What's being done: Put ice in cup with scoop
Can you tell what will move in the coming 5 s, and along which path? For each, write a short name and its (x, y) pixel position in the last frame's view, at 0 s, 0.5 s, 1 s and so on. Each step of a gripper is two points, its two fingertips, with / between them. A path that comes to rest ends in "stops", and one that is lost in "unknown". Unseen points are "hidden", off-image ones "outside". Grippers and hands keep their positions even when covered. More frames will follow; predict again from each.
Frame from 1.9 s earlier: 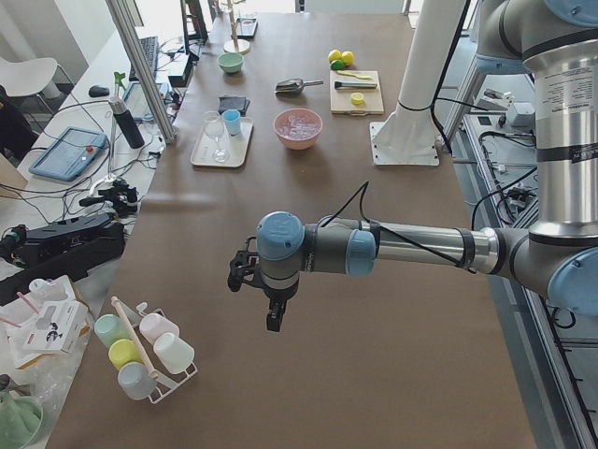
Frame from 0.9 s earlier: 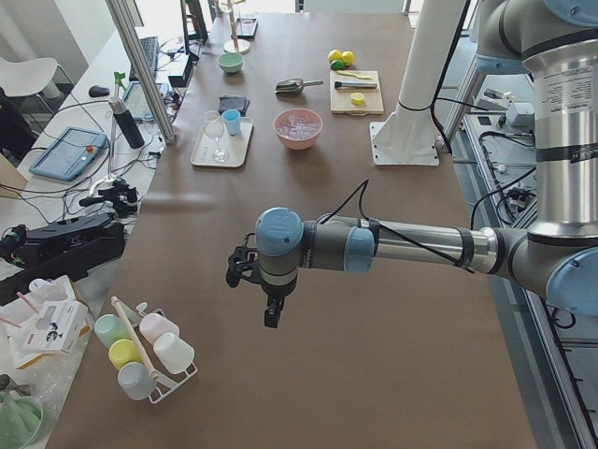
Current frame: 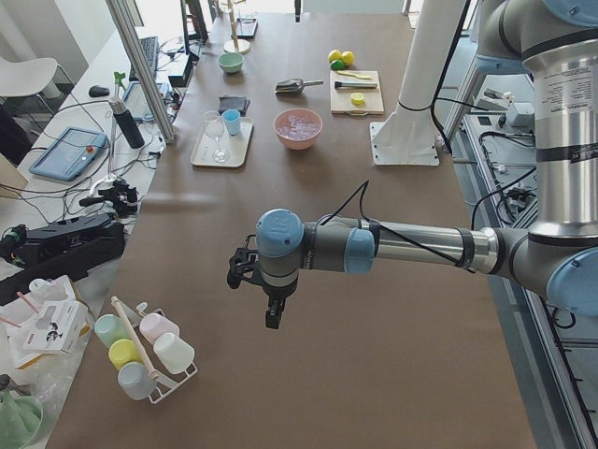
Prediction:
metal scoop: (294, 86) (294, 86) (294, 86) (294, 86) (294, 86) (294, 86) (294, 86) (294, 86) (294, 86) (287, 70) (280, 58)
robot's left gripper: (276, 321)/(284, 288) (271, 319)/(280, 286) (259, 297)/(273, 267) (257, 259)/(276, 236) (263, 227)/(284, 209) (269, 206)/(292, 193) (274, 198)/(296, 188) (276, 192)/(299, 185) (279, 187)/(302, 181) (283, 186)/(306, 181) (288, 181)/(311, 179)
robot's right gripper: (300, 22)/(300, 15) (301, 50)/(303, 42) (313, 73)/(313, 63) (316, 85)/(315, 74) (314, 89)/(314, 79) (315, 90)/(315, 80) (316, 91)/(316, 81) (317, 90)/(317, 85) (318, 88)/(317, 86) (315, 75)/(315, 72) (306, 57)/(305, 54)

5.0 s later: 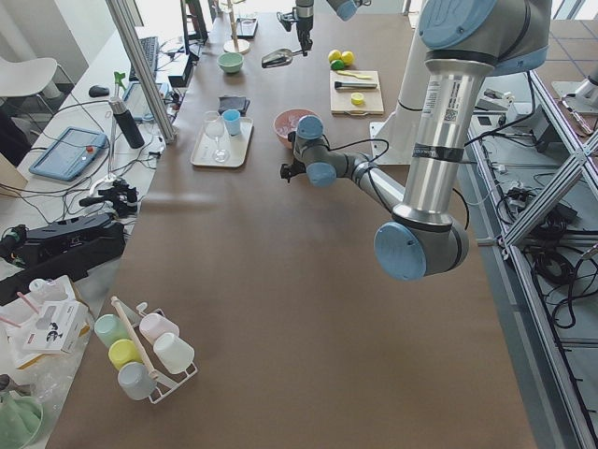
metal scoop: (280, 58) (284, 58) (288, 58) (295, 69) (303, 79) (309, 89) (307, 95) (305, 101) (303, 106) (303, 107) (301, 112)
robot's left gripper: (288, 181)/(311, 179) (293, 172)/(315, 171) (297, 167)/(319, 166) (297, 162)/(319, 162) (298, 159)/(320, 160) (298, 157)/(319, 159) (295, 156)/(316, 158) stops
robot's right gripper: (307, 57)/(305, 54) (309, 44)/(307, 42) (313, 46)/(310, 43) (317, 54)/(314, 51) (324, 56)/(320, 55) (323, 58)/(319, 57) (320, 60)/(315, 59) (316, 69)/(312, 68) (317, 77)/(312, 76) (316, 77)/(312, 76) (316, 84)/(312, 83)

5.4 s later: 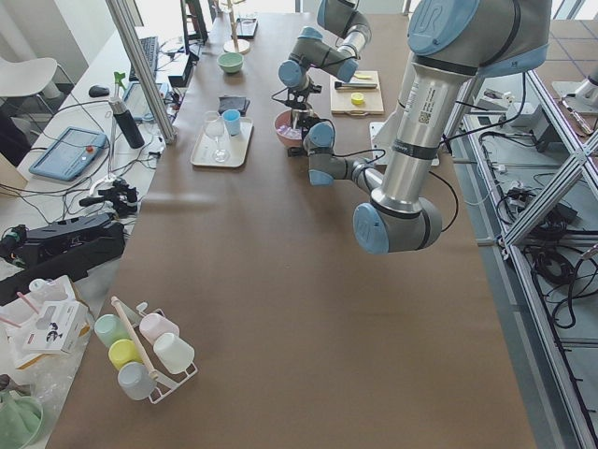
metal scoop: (300, 116) (301, 113) (303, 111) (304, 112) (306, 113) (308, 111) (310, 110) (310, 108) (307, 106) (294, 100) (283, 90)
robot's right gripper: (314, 90)/(310, 89) (314, 91)/(310, 90) (313, 95)/(309, 94) (312, 100)/(308, 99) (312, 102)/(308, 101) (314, 102)/(310, 101) (317, 102)/(312, 101) (317, 100)/(313, 99) (313, 102)/(309, 101) (309, 97)/(305, 96) (305, 91)/(302, 89)

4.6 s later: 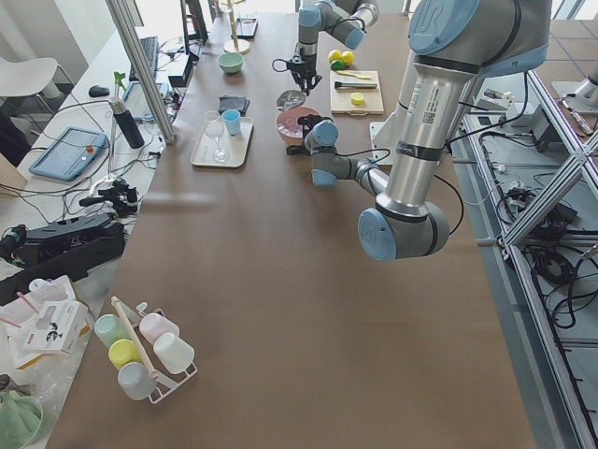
metal scoop: (292, 99) (281, 89) (271, 85) (264, 91) (257, 97) (253, 100) stops
robot's left gripper: (291, 153)/(312, 152) (292, 153)/(313, 151) (282, 158)/(304, 155) (268, 188)/(291, 178) (259, 216)/(280, 201) (256, 252)/(273, 228) (256, 278)/(267, 248) (256, 285)/(266, 254) (267, 301)/(274, 268) (289, 328)/(290, 292) (288, 334)/(288, 298)
robot's right gripper: (308, 96)/(304, 94) (304, 91)/(302, 88) (300, 89)/(300, 86) (293, 89)/(293, 87) (286, 98)/(286, 96) (281, 100)/(282, 98) (277, 93)/(278, 92) (279, 93)/(281, 91) stops

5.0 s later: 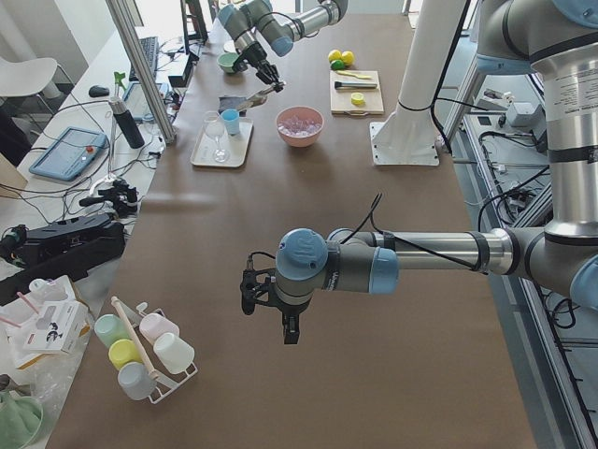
metal scoop: (253, 100) (259, 92) (265, 84) (276, 83) (288, 84) (298, 85) stops
robot's right gripper: (281, 90)/(283, 89) (282, 90)/(284, 89) (291, 83)/(292, 82) (311, 80)/(312, 78) (323, 83)/(323, 81) (323, 88)/(323, 85) (323, 89)/(323, 86) (323, 90)/(323, 87) (323, 90)/(322, 88) (322, 92)/(322, 87) (321, 90)/(321, 80)

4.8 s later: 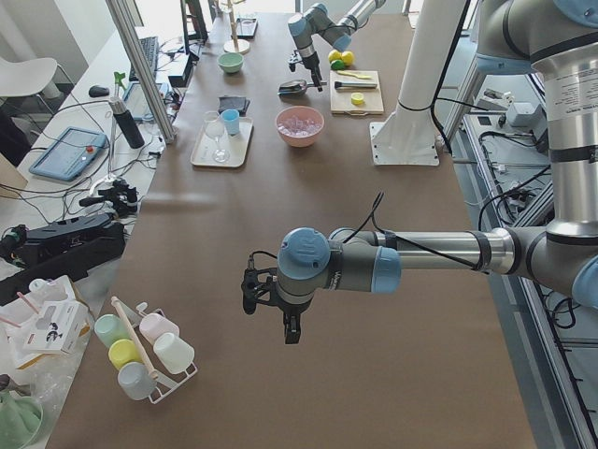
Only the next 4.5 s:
robot's right gripper: (322, 92)/(321, 82) (314, 80)/(314, 71) (303, 59)/(303, 51) (305, 32)/(303, 24) (307, 15)/(307, 7) stops

